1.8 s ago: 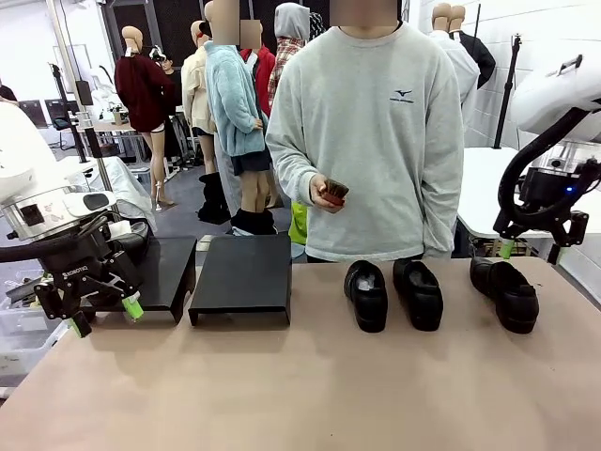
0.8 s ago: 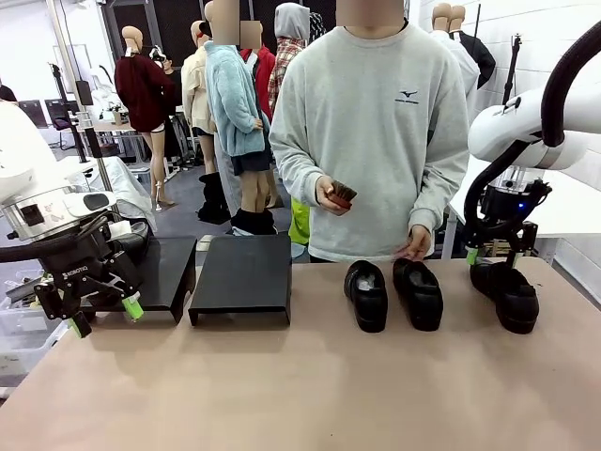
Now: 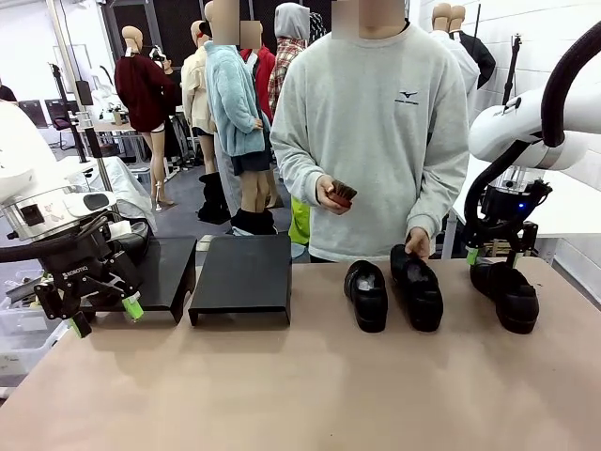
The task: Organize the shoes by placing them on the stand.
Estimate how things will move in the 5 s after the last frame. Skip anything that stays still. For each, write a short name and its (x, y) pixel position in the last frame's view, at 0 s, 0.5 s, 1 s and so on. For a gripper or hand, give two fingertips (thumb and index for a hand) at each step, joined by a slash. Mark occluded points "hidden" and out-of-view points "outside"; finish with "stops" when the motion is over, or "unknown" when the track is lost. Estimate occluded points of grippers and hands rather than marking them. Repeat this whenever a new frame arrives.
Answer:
black loafer: (417, 287) (400, 239) (379, 189) (363, 171) (361, 177) (365, 179) (368, 179) (371, 177) (371, 178) (367, 180) (362, 179)
wooden shoe brush: (341, 195) (334, 193) (327, 194) (326, 197) (328, 200) (331, 200) (331, 179) (354, 132) (366, 145) (366, 149) (356, 139)
hand on the left: (332, 189)/(348, 209) (325, 187)/(342, 208) (318, 187)/(335, 208) (316, 191)/(334, 212) (319, 195)/(335, 215) (322, 194)/(339, 214) (323, 171)/(338, 192) (355, 119)/(353, 141) (370, 133)/(365, 145) (372, 138)/(366, 147) (365, 127)/(356, 143)
hand on the right: (408, 250)/(415, 258) (403, 212)/(387, 224) (394, 176)/(364, 190) (381, 164)/(353, 177) (379, 167)/(342, 177) (383, 167)/(345, 177) (386, 167)/(347, 177) (389, 168)/(352, 179) (390, 170)/(350, 181) (386, 170)/(346, 182) (380, 168)/(344, 182)
robot's right gripper: (509, 268)/(472, 264) (509, 268)/(472, 264) (509, 270)/(471, 268) (506, 276)/(468, 276) (506, 287)/(468, 287) (505, 292)/(473, 293) (496, 299)/(485, 299) (495, 299)/(493, 299) (491, 275)/(489, 274) (499, 282)/(496, 281) (489, 289)/(487, 289)

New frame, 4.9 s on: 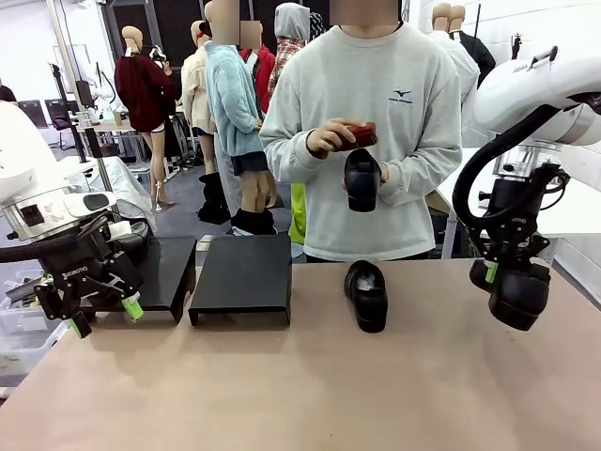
black leather strap shoe: (512, 291) (467, 325) (426, 365) (408, 372) (396, 379) (384, 386) stops
black loafer: (362, 179) (362, 179) (363, 176) (361, 175) (359, 171) (358, 167) (358, 167) (358, 169) (357, 170) (357, 171) (362, 171)
wooden shoe brush: (355, 136) (359, 150) (358, 144) (354, 145) (338, 144) (322, 144) (329, 146) (331, 142) (330, 150) (329, 155) (338, 160)
hand on the left: (364, 124)/(355, 141) (368, 140)/(358, 150) (367, 130)/(358, 144) (368, 131)/(355, 147) (342, 136)/(342, 153) (316, 142)/(329, 159) (325, 143)/(333, 156) (332, 138)/(337, 151) (325, 142)/(333, 159) (325, 134)/(331, 155) (336, 133)/(339, 154)
hand on the right: (380, 168)/(344, 182) (380, 168)/(343, 182) outside outside outside outside outside outside outside outside (382, 164)/(356, 177)
robot's right gripper: (494, 285)/(491, 285) (444, 326)/(441, 325) (407, 362)/(404, 362) (390, 368)/(388, 368) (377, 367)/(374, 367) (381, 363)/(352, 364) (388, 349)/(338, 348) (388, 342)/(338, 340) (387, 332)/(337, 332) (464, 304)/(413, 313) (552, 321)/(491, 324)

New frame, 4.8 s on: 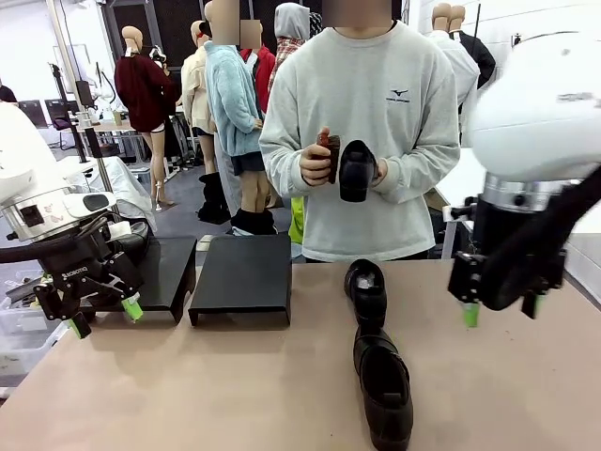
black leather strap shoe: (384, 388) (384, 388) (384, 388) (384, 388) (384, 388) (384, 388) (384, 388) (384, 388) (383, 388) (381, 389) (375, 370)
black loafer: (357, 171) (366, 173) (361, 182) (357, 178) (352, 179) (359, 178) (358, 177) (361, 178) (347, 175) (371, 182) (367, 178)
wooden shoe brush: (328, 158) (344, 161) (333, 152) (355, 145) (370, 160) (372, 146) (371, 154) (377, 139) (364, 162) (368, 132) (353, 125)
hand on the left: (325, 130)/(330, 153) (341, 137)/(347, 156) (328, 139)/(344, 159) (362, 132)/(366, 145) (380, 148)/(378, 165) (380, 138)/(375, 152) (378, 138)/(378, 153) (385, 130)/(378, 146) (369, 148)/(371, 160) (377, 120)/(378, 129) (352, 113)/(358, 121)
robot's left gripper: (135, 321)/(88, 336) (186, 328)/(143, 346) (298, 346)/(254, 365) (298, 344)/(255, 362) (315, 358)/(265, 347) (354, 345)/(302, 344) (379, 371)/(325, 370) (383, 388)/(329, 386) (372, 403)/(333, 400) (366, 397)/(354, 395) (358, 387)/(356, 387)
robot's right gripper: (528, 317)/(471, 323) (544, 321)/(485, 327) stops

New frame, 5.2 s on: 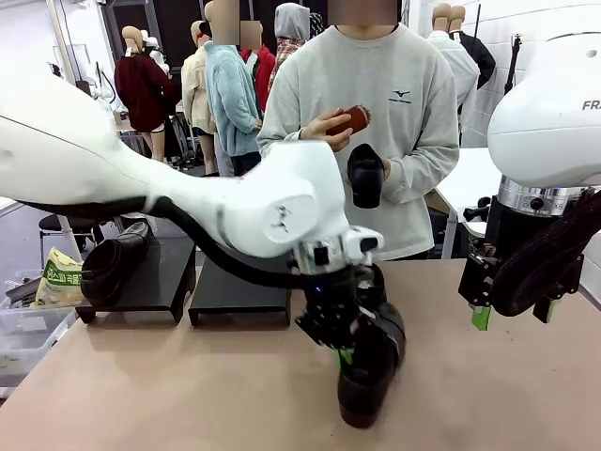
black leather strap shoe: (372, 363) (271, 299) (221, 276) (183, 263) (152, 255) (143, 254) (152, 253) (158, 252) (162, 256) stops
black loafer: (365, 176) (367, 159) (367, 157) (368, 157) (367, 161) (366, 162) (370, 158) (373, 162) (371, 167) stops
wooden shoe brush: (347, 122) (351, 190) (351, 209) (350, 215) (342, 162) (342, 131) (358, 213) (366, 210) (373, 203) (328, 191) (332, 195)
hand on the left: (342, 110)/(350, 117) (348, 174)/(355, 188) (350, 193)/(355, 208) (350, 200)/(353, 215) (340, 148)/(342, 159) (337, 119)/(341, 129) (355, 205)/(363, 219) (358, 208)/(370, 221) (361, 205)/(377, 217) (315, 190)/(333, 205) (321, 196)/(337, 210)
robot's left gripper: (347, 368)/(345, 367) (250, 302)/(249, 302) (173, 276)/(171, 276) (170, 282)/(169, 282) (110, 258)/(108, 258) (119, 260)/(118, 260) (124, 262)/(123, 263) (135, 261)/(133, 261) (140, 263)/(139, 263) (143, 259)/(130, 262) (148, 242)/(117, 246)

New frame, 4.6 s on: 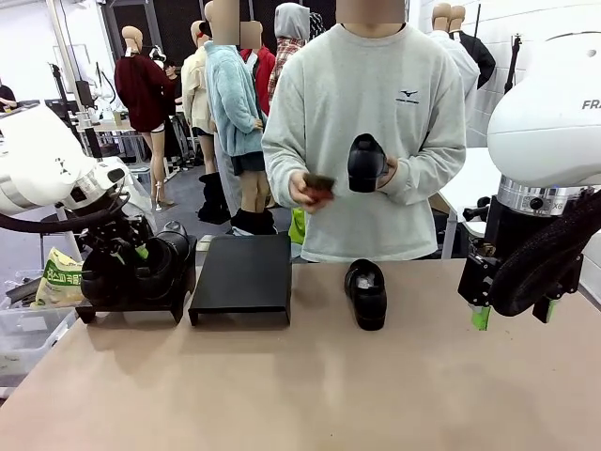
black loafer: (366, 163) (368, 164) (370, 165) (370, 165) (369, 165) (395, 183) (408, 208) (410, 241) (414, 268) (420, 291) (421, 292)
wooden shoe brush: (317, 188) (336, 197) (355, 207) (360, 207) (321, 179) (318, 193) (321, 200) (331, 169) (340, 150) (347, 147) (346, 147)
hand on the left: (304, 187)/(322, 202) (325, 198)/(340, 212) (345, 208)/(358, 222) (350, 209)/(363, 222) (306, 180)/(323, 195) (304, 193)/(319, 209) (307, 200)/(321, 217) (321, 174)/(338, 176) (332, 155)/(350, 152) (340, 149)/(358, 148) (339, 150)/(357, 148)
hand on the right: (387, 161)/(355, 179) (389, 161)/(356, 179) (390, 162)/(356, 179) (391, 163)/(358, 179) (391, 164)/(364, 184) (408, 169)/(374, 190) (413, 179)/(380, 201) (408, 205)/(389, 228) (413, 233)/(408, 250) (422, 257)/(426, 266) (424, 256)/(429, 263)
robot's left gripper: (144, 258)/(128, 261) (149, 238)/(115, 242) (150, 237)/(113, 242) (150, 237)/(113, 242) (150, 237)/(113, 242) (186, 246)/(148, 252) (182, 280)/(141, 290) (185, 272)/(145, 281) stops
robot's right gripper: (539, 320)/(481, 326) (539, 320)/(481, 326) (539, 320)/(481, 326) (539, 320)/(481, 326) (539, 320)/(481, 326) (539, 320)/(481, 326) (532, 313)/(474, 320) (462, 261)/(415, 273) (455, 264)/(412, 275) stops

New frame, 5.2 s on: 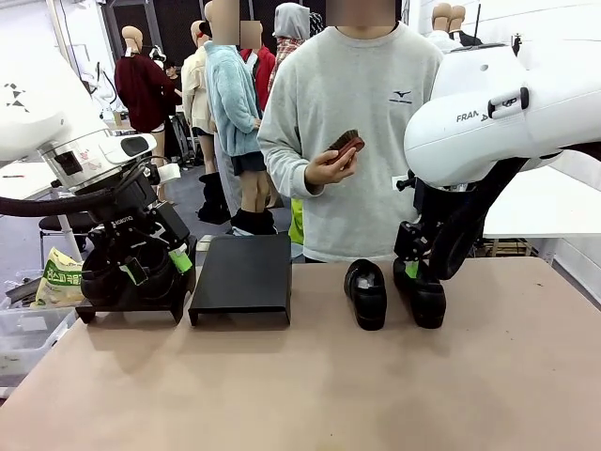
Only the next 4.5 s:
wooden shoe brush: (345, 148) (344, 150) (339, 154) (298, 229) hidden hidden hidden hidden hidden hidden
hand on the left: (337, 152)/(355, 149) (337, 154)/(354, 153) (330, 158)/(347, 159) (292, 224)/(302, 240) outside outside outside outside outside outside
robot's right gripper: (456, 264)/(412, 275) (456, 264)/(412, 275) (435, 260)/(394, 270) (391, 269)/(353, 275) (373, 270)/(336, 274) (367, 276)/(331, 279) (367, 290)/(331, 293) (359, 294)/(337, 295) (352, 296)/(349, 296) (351, 296)/(349, 296)

